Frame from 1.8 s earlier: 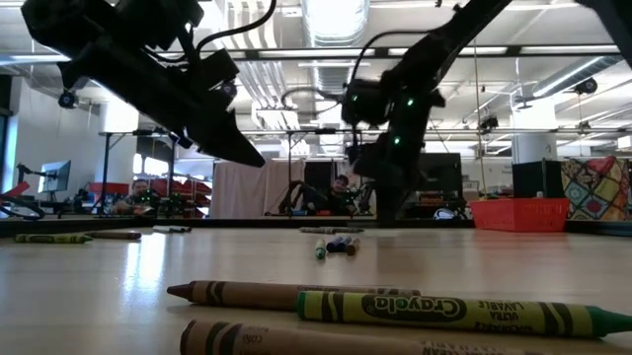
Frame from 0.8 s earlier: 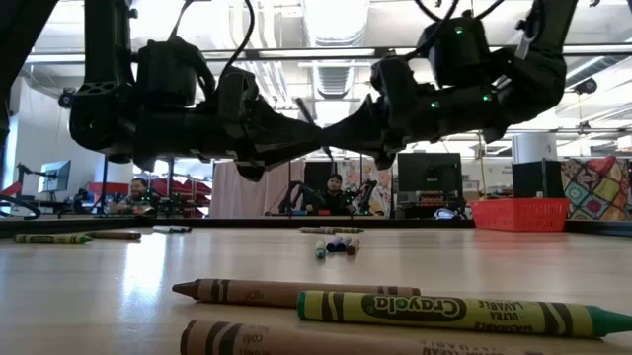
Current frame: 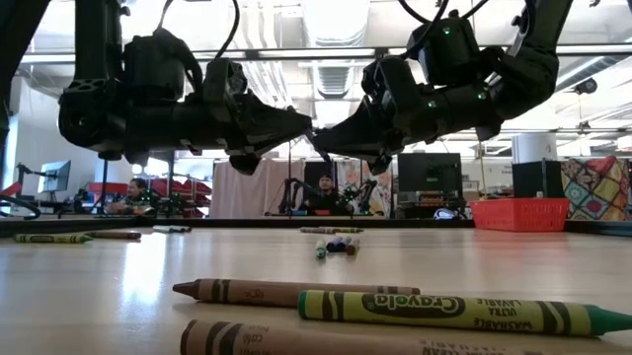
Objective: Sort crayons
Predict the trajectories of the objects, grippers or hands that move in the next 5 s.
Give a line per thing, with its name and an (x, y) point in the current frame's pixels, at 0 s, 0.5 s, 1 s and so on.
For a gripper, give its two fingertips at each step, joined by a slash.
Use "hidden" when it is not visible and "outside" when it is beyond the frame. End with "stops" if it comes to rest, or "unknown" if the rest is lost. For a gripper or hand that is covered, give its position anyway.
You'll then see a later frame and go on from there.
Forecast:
gray crayon: (311, 134) (237, 138) hidden hidden hidden hidden hidden hidden hidden hidden hidden
robot's left gripper: (308, 125)/(308, 124) (245, 116)/(245, 116) (63, 149)/(63, 149) outside outside outside (114, 107)/(99, 93) (151, 110)/(142, 104) (142, 91)/(139, 87) (143, 99)/(141, 97) (145, 98)/(142, 96)
robot's right gripper: (315, 144)/(315, 145) (337, 140)/(341, 146) (357, 134)/(361, 140) (366, 143)/(369, 148) (368, 148)/(372, 154) (375, 159)/(380, 165) (351, 131)/(356, 137) (253, 177)/(263, 180) (170, 189)/(181, 194) (133, 212)/(145, 215) (138, 235)/(146, 236)

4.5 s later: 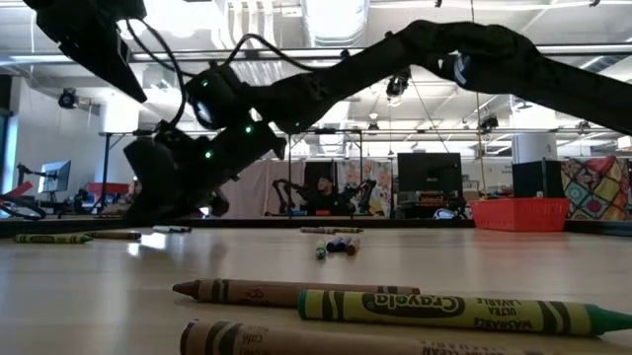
orange crayon: (111, 235) (111, 235) (134, 235) (250, 204) (400, 146) (497, 166) hidden hidden hidden hidden hidden
robot's left gripper: (143, 99)/(141, 98) (145, 98)/(142, 96) (147, 97)/(145, 95) (142, 133)/(142, 132) (173, 161)/(174, 160) (215, 157)/(219, 159) (214, 181)/(218, 185) (214, 184)/(219, 188) (214, 184)/(219, 188) (214, 186)/(221, 188) (179, 199)/(188, 202)
robot's right gripper: (132, 215)/(144, 218) (140, 237)/(147, 237) (165, 239)/(165, 239) (282, 200)/(282, 200) (429, 145)/(429, 145) (512, 172)/(512, 172) (531, 173)/(531, 173) (536, 182)/(540, 180) (469, 183)/(483, 183) (349, 174)/(358, 183) (268, 178)/(277, 183)

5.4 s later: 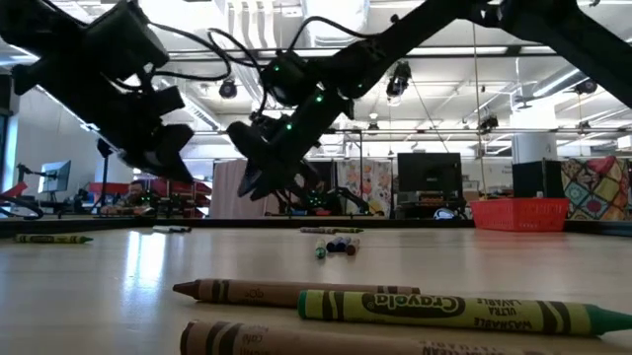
yellow-green crayon: (343, 230) (343, 230) (343, 230) (350, 226) (389, 206) (479, 173) (582, 145) hidden hidden hidden hidden
robot's left gripper: (184, 181)/(189, 182) (183, 201)/(186, 201) (199, 196)/(200, 196) (202, 204)/(204, 205) (206, 208)/(208, 208) (238, 199)/(239, 200) (306, 159)/(307, 159) (305, 116)/(302, 113) (311, 131)/(310, 129) (302, 153)/(303, 150) (299, 149)/(301, 146)
robot's right gripper: (245, 193)/(255, 196) (310, 204)/(316, 203) (340, 227)/(344, 226) (346, 234)/(347, 234) (381, 218)/(381, 218) (474, 169)/(475, 169) (603, 135)/(603, 135) outside outside outside (463, 146)/(472, 142)

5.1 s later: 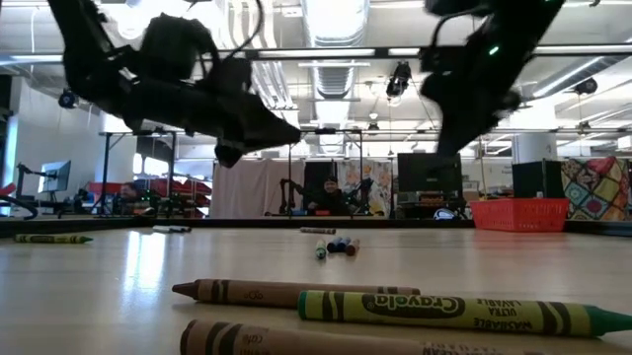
pinkish-brown crayon: (180, 229) (180, 229) (180, 229) (180, 229) (180, 229) (180, 229) (185, 229) (199, 229) (215, 214) (231, 195) (248, 176)
robot's left gripper: (298, 138)/(299, 135) (265, 147)/(268, 143) (269, 155)/(279, 144) (209, 191)/(226, 193) (179, 213)/(198, 216) (183, 215)/(202, 216) (176, 220)/(195, 220) (186, 237)/(200, 238) (214, 236)/(218, 237) (220, 229)/(220, 229) (241, 197)/(241, 197)
robot's right gripper: (437, 158)/(446, 155) (349, 156)/(358, 160) (364, 187)/(373, 190) (371, 191)/(380, 193) (369, 188)/(377, 189) (372, 190)/(379, 191) (371, 189)/(378, 190) (371, 189)/(378, 190) (371, 189)/(378, 190) (366, 154)/(372, 157) (378, 159)/(384, 158)

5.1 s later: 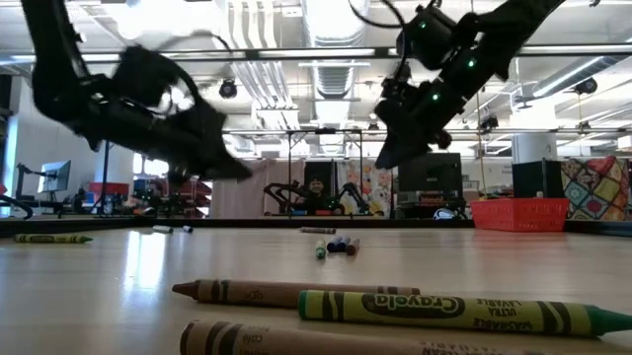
pinkish-brown crayon: (251, 173) (265, 116) (271, 97) (274, 89) (276, 89) (293, 103) (313, 120) (346, 133) (430, 124) (513, 116) (571, 74)
robot's left gripper: (250, 173)/(250, 173) (260, 116)/(260, 116) (263, 109)/(263, 109) (267, 99)/(267, 99) (269, 98)/(269, 98) (273, 96)/(273, 96) (274, 115)/(274, 111) (269, 152)/(273, 143) (274, 166)/(280, 158) (278, 178)/(286, 173) (278, 187)/(286, 185)
robot's right gripper: (377, 167)/(384, 168) (303, 110)/(307, 120) (303, 110)/(308, 121) (303, 101)/(307, 111) (292, 67)/(294, 80) (281, 77)/(282, 84) (286, 103)/(286, 104) (340, 123)/(341, 124) (395, 122)/(395, 123) (507, 126)/(507, 127) (547, 57)/(547, 58)

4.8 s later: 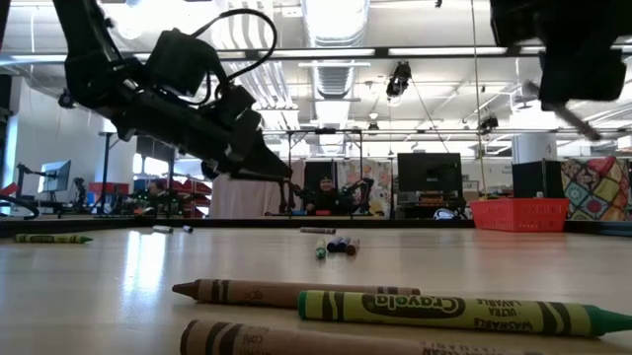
pinkish-brown crayon: (563, 111) (576, 55) hidden hidden hidden hidden hidden hidden hidden hidden hidden
green crayon: (320, 248) (320, 248) (320, 248) (320, 248) (320, 248) (320, 248) (320, 248) (325, 248) (420, 252) (510, 257) (585, 262)
blue crayon: (334, 245) (334, 245) (334, 245) (334, 245) (334, 245) (334, 245) (334, 245) (384, 245) (447, 246) (511, 247) (564, 247)
blue-violet crayon: (343, 245) (343, 245) (343, 245) (343, 245) (343, 245) (343, 245) (343, 245) (397, 245) (469, 246) (534, 248) (583, 248)
red crayon: (353, 247) (353, 247) (353, 247) (353, 247) (353, 247) (353, 247) (353, 247) (432, 248) (549, 248) (624, 245) hidden
robot's left gripper: (282, 178)/(289, 175) (278, 187)/(285, 184) (276, 194)/(282, 194) (286, 184)/(291, 183) (295, 180)/(297, 177) (284, 193)/(287, 193) (281, 194)/(285, 194) (277, 200)/(280, 200) stops
robot's right gripper: (547, 103)/(547, 104) outside outside outside (448, 144)/(459, 148) (381, 195)/(388, 196) (301, 213)/(310, 215) (319, 263)/(328, 261) (333, 185)/(331, 185) (507, 220)/(496, 219) (630, 186)/(629, 184)

